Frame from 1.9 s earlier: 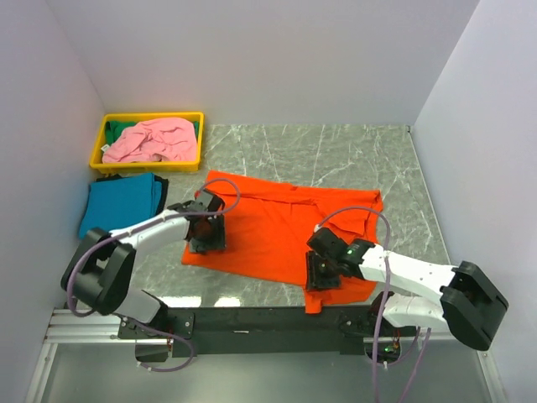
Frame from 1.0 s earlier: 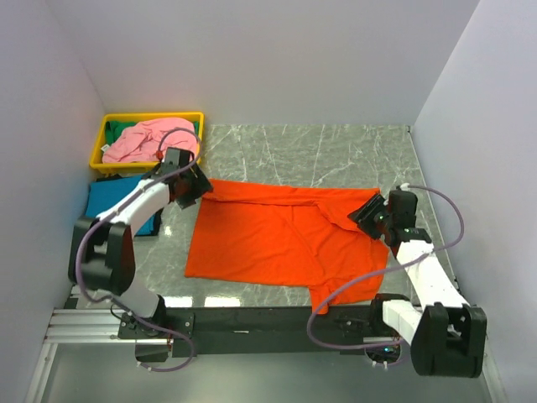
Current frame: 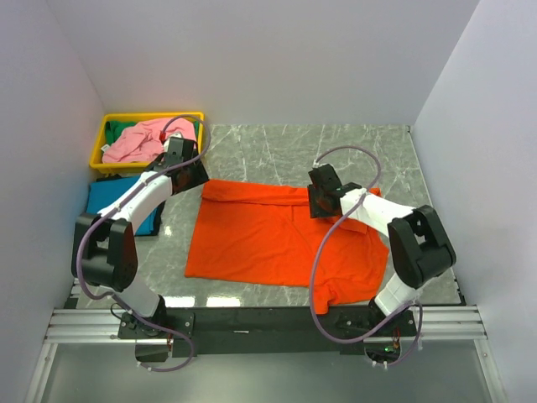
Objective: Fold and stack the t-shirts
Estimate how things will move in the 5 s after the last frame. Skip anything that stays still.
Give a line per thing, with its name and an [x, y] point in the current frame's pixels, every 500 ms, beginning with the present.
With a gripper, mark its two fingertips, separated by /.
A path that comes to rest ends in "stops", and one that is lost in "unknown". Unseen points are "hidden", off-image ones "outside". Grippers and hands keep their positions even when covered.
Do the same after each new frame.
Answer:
robot's left gripper: [185, 187]/[203, 179] [184, 187]/[202, 180] [184, 188]/[202, 181] [189, 192]/[205, 187] [195, 199]/[206, 195] [202, 196]/[202, 196] [199, 198]/[201, 197] [194, 190]/[209, 183] [212, 188]/[224, 184] stops
robot's right gripper: [315, 214]/[324, 213] [322, 215]/[331, 213] [330, 214]/[330, 214] [324, 223]/[324, 223] [323, 227]/[323, 227] [328, 226]/[328, 226] [327, 232]/[331, 232] [366, 190]/[376, 198] [364, 186]/[370, 195] [366, 188]/[366, 188] [379, 189]/[379, 189]

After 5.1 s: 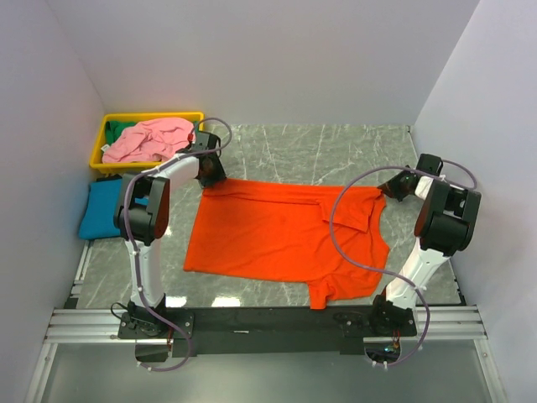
robot's left gripper: [212, 186]/[222, 182] [210, 180]/[230, 173] [198, 179]/[221, 173] [193, 195]/[216, 190] [193, 196]/[216, 191] [194, 199]/[217, 194] [195, 201]/[215, 197] [193, 201]/[213, 197] stops
robot's right gripper: [380, 188]/[380, 188] [378, 186]/[384, 191] [363, 222]/[369, 228] [365, 225]/[365, 225] [364, 225]/[364, 225] [361, 228]/[361, 228] [363, 241]/[363, 241] [357, 227]/[363, 231] [317, 228]/[324, 228] [316, 226]/[322, 226] [321, 223]/[321, 223]

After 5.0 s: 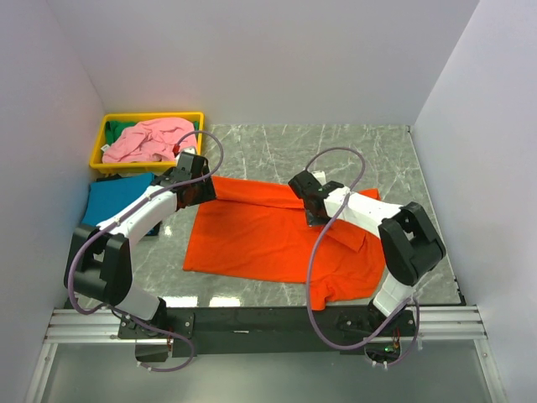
orange t-shirt: [289, 237] [289, 237] [289, 237] [289, 238] [289, 238] [289, 238] [289, 238] [289, 238] [289, 237] [289, 231] [291, 211]
robot's left gripper: [191, 201]/[211, 196] [189, 202]/[209, 197] [188, 191]/[207, 184] [209, 182]/[225, 177] [209, 187]/[222, 183] [207, 187]/[220, 182] [206, 188]/[223, 180] [208, 183]/[230, 176] [218, 191]/[235, 187] [227, 181]/[243, 177] [222, 168]/[242, 161]
robot's right gripper: [320, 223]/[320, 223] [313, 231]/[318, 230] [364, 196]/[373, 203] [369, 190]/[374, 198] [370, 192]/[371, 195] [379, 197]/[379, 197] [381, 198]/[383, 201] [374, 186]/[381, 193] [353, 208]/[359, 212] [350, 202]/[356, 205] [367, 175]/[373, 179]

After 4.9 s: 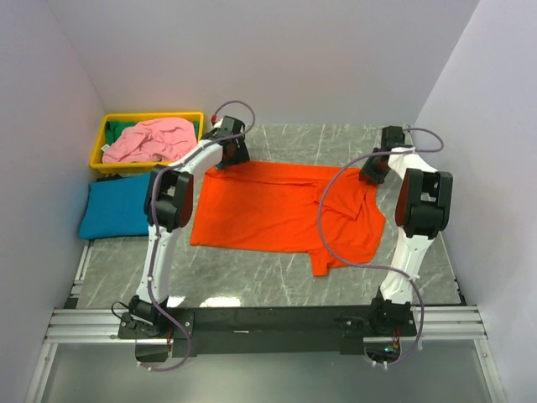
orange t-shirt: [291, 212] [290, 210] [289, 210] [289, 210] [289, 210] [289, 210] [289, 211] [289, 211] [290, 204] [290, 199] [290, 198]
robot's left gripper: [224, 168]/[243, 162] [212, 159]/[236, 150] [182, 227]/[207, 216] [181, 241]/[201, 231] [186, 243]/[194, 239] [190, 241]/[190, 241] [188, 243]/[188, 243] [183, 230]/[183, 230] [188, 210]/[188, 210] [190, 202]/[190, 202] [192, 200]/[192, 200]
robot's right gripper: [361, 179]/[367, 182] [373, 175]/[383, 182] [365, 227]/[377, 236] [369, 235]/[379, 243] [369, 241]/[380, 249] [367, 245]/[376, 252] [374, 249]/[374, 249] [374, 246]/[374, 246] [374, 228]/[374, 228] [374, 217]/[374, 217] [373, 215]/[373, 215]

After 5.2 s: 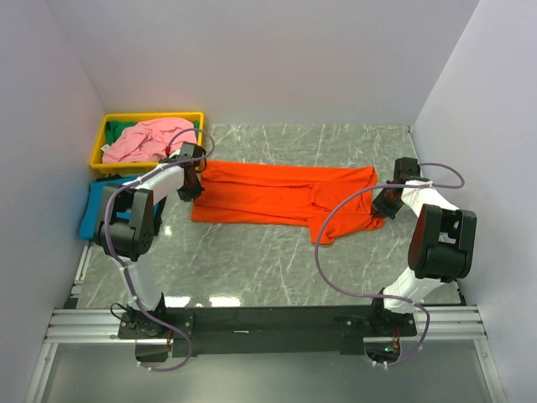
robot's left gripper: [190, 200]/[193, 199] [190, 202]/[190, 202] [173, 195]/[190, 187] [163, 204]/[187, 194] [163, 202]/[186, 193] [163, 203]/[187, 194] [166, 205]/[189, 196] [167, 205]/[191, 197] [169, 206]/[193, 198] stops
robot's right gripper: [373, 215]/[373, 215] [372, 205]/[372, 205] [360, 193]/[371, 199] [323, 236]/[335, 237] [330, 234]/[330, 234] [331, 195]/[331, 195] [331, 177]/[342, 176] [329, 208]/[339, 207] [326, 201]/[333, 200] [339, 177]/[339, 177] [353, 170]/[364, 172]

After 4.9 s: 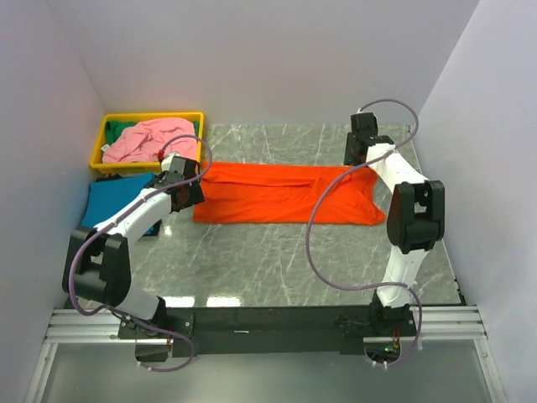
orange t-shirt: [289, 194] [289, 194] [289, 194] [290, 195] [296, 198] [303, 202] [304, 203] [304, 203] [303, 202] [297, 207] [291, 212]
robot's left gripper: [170, 207]/[194, 199] [173, 211]/[197, 203] [178, 219]/[203, 208] [188, 224]/[201, 216] [195, 220]/[195, 220] [205, 249]/[220, 240] [201, 195]/[221, 187] [223, 184]/[236, 183] [219, 203]/[229, 201] [231, 245]/[245, 240] [226, 255]/[253, 246]
robot's right gripper: [350, 164]/[360, 165] [377, 208]/[389, 220] [366, 215]/[374, 228] [370, 213]/[374, 222] [380, 225]/[380, 225] [400, 209]/[405, 217] [382, 197]/[390, 205] [366, 213]/[371, 219] [359, 190]/[365, 195] [333, 161]/[339, 164] [328, 160]/[336, 162]

